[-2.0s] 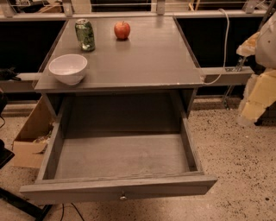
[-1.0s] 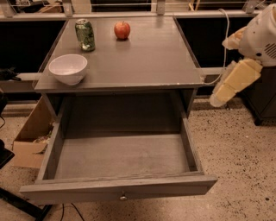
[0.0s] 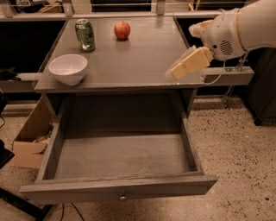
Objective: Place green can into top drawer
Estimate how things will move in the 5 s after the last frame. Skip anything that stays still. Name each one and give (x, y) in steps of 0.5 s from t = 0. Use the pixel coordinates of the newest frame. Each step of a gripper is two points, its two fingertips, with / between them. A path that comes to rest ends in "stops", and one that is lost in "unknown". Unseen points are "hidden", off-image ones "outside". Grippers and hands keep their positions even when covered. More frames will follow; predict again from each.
robot gripper: (168, 76)/(191, 30) (155, 64)/(178, 26) (142, 52)/(165, 22) (121, 39)/(150, 15) (107, 32)/(139, 10) (96, 32)/(126, 11) (84, 32)/(114, 12) (73, 29)/(103, 10) (69, 28)/(96, 12) (70, 28)/(91, 15) (70, 27)/(86, 19)

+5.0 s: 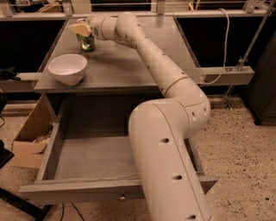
green can: (85, 35) (86, 33) (88, 29) (102, 31) (116, 33) (125, 43) (122, 67) (128, 79) (132, 94) (127, 109) (115, 119)
robot gripper: (70, 27)/(86, 19) (72, 25)/(86, 18) (75, 21)/(88, 14) (89, 23)/(104, 14) (103, 26)/(120, 15) (111, 36)/(129, 24) (108, 61)/(124, 48) (114, 74)/(130, 58) (118, 91)/(133, 73) (114, 107)/(125, 89) (102, 119)/(111, 102)

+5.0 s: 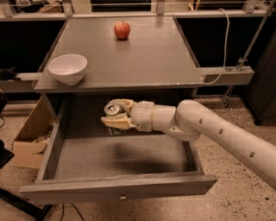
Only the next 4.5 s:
green can: (115, 119) (112, 122) (106, 131) (105, 139) (105, 140) (105, 141) (107, 143) stops
robot gripper: (102, 119)/(111, 102) (100, 123)/(109, 105) (94, 133)/(101, 115) (94, 142)/(99, 123) (93, 142)/(99, 123) (94, 147)/(101, 121) (97, 160)/(108, 113) (104, 148)/(109, 100) (118, 131)/(113, 79) (127, 120)/(116, 65)

